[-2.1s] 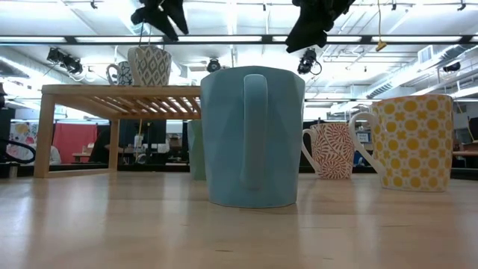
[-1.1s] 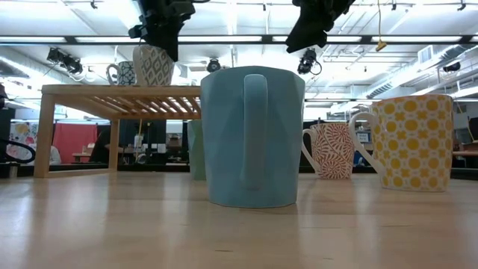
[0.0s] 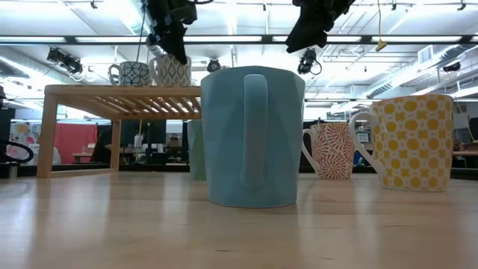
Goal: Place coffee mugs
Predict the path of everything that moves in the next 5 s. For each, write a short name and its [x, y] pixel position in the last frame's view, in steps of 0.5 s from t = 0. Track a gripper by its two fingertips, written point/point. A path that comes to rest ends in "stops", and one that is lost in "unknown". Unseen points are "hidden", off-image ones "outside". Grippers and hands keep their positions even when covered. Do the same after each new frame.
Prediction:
robot's left gripper: [183, 64]/[184, 64] [180, 68]/[181, 67] [179, 69]/[180, 68] [178, 72]/[179, 72] [180, 72]/[181, 71] [179, 73]/[182, 71] [177, 73]/[183, 70] [187, 45]/[194, 40] outside outside [194, 48]/[213, 23]
robot's right gripper: [286, 44]/[287, 51] [286, 44]/[287, 51] [286, 44]/[287, 51] [286, 44]/[287, 51] [286, 44]/[287, 51] [286, 44]/[287, 51] [286, 44]/[287, 51] [289, 45]/[290, 52] [306, 29]/[306, 38] [322, 26]/[322, 35] [323, 27]/[322, 36]

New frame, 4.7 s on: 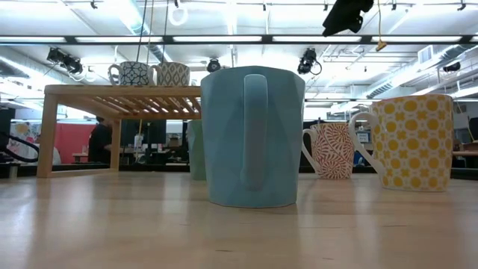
robot's left gripper: outside [194, 75]/[215, 52] [218, 129]/[241, 111] [218, 141]/[241, 126] [217, 144]/[239, 130] [215, 151]/[233, 140] [204, 154]/[217, 147] [188, 142]/[201, 137] [173, 141]/[184, 138] [171, 142]/[180, 141] [172, 142]/[178, 141]

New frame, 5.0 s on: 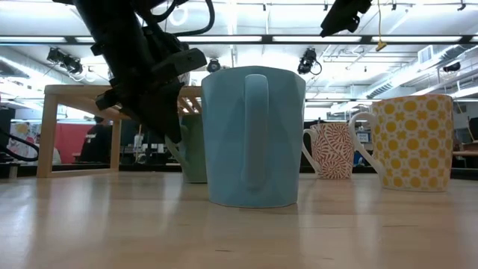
green mug: [202, 148] [195, 141] [187, 134] [180, 97] [173, 44] [165, 35] [161, 24] [140, 30] [115, 51] [111, 63] [111, 66]
robot's left gripper: [172, 142]/[178, 141] [168, 146]/[173, 145] [158, 128]/[163, 127] [149, 81]/[153, 78] [138, 24]/[141, 20] [132, 16]/[135, 14] [133, 7]/[136, 4] [108, 20]/[111, 17] [87, 39]/[89, 38] [85, 56]/[87, 56] [83, 61]/[86, 61]

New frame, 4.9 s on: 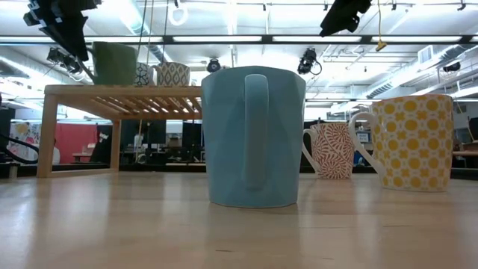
robot's left gripper: [84, 60]/[87, 60] [81, 58]/[84, 58] [84, 53]/[87, 52] [85, 52]/[88, 52] [83, 53]/[90, 51] [89, 44]/[96, 41] outside outside outside outside outside
robot's right gripper: [321, 27]/[320, 36] [321, 27]/[320, 36] [321, 27]/[320, 36] [321, 27]/[320, 36] [321, 27]/[320, 36] [321, 27]/[320, 36] [321, 21]/[319, 31] outside/[324, 10] outside stops

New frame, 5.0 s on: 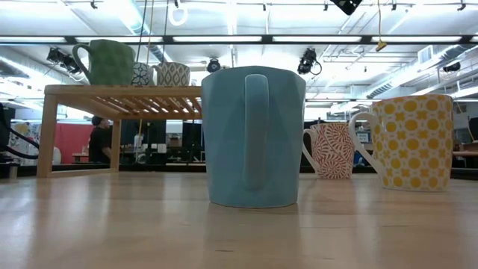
blue mug: [252, 136] [252, 136] [252, 136] [252, 136] [248, 136] [241, 137] [233, 137] [230, 137] [232, 129] [236, 92] [245, 34]
robot's left gripper: outside outside [227, 38]/outside [224, 81]/[285, 45] [221, 117]/[278, 93] [163, 126]/[202, 118] [166, 126]/[198, 118] [174, 124]/[186, 121] [175, 122]/[185, 119] [183, 76]/[193, 72] [203, 4]/outside

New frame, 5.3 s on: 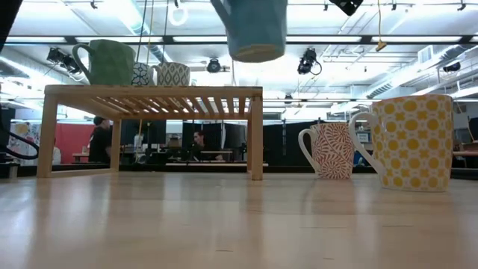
blue mug: [253, 18] [248, 7] [240, 11] [232, 14] [205, 25] [166, 41] [157, 55] [158, 59] [159, 62] stops
robot's left gripper: outside outside outside [208, 1]/outside [187, 38]/[191, 37] [143, 30]/[147, 28] [133, 43]/[137, 41] [136, 47]/[140, 46] [137, 53]/[142, 52] stops
robot's right gripper: outside outside/[338, 1] outside stops

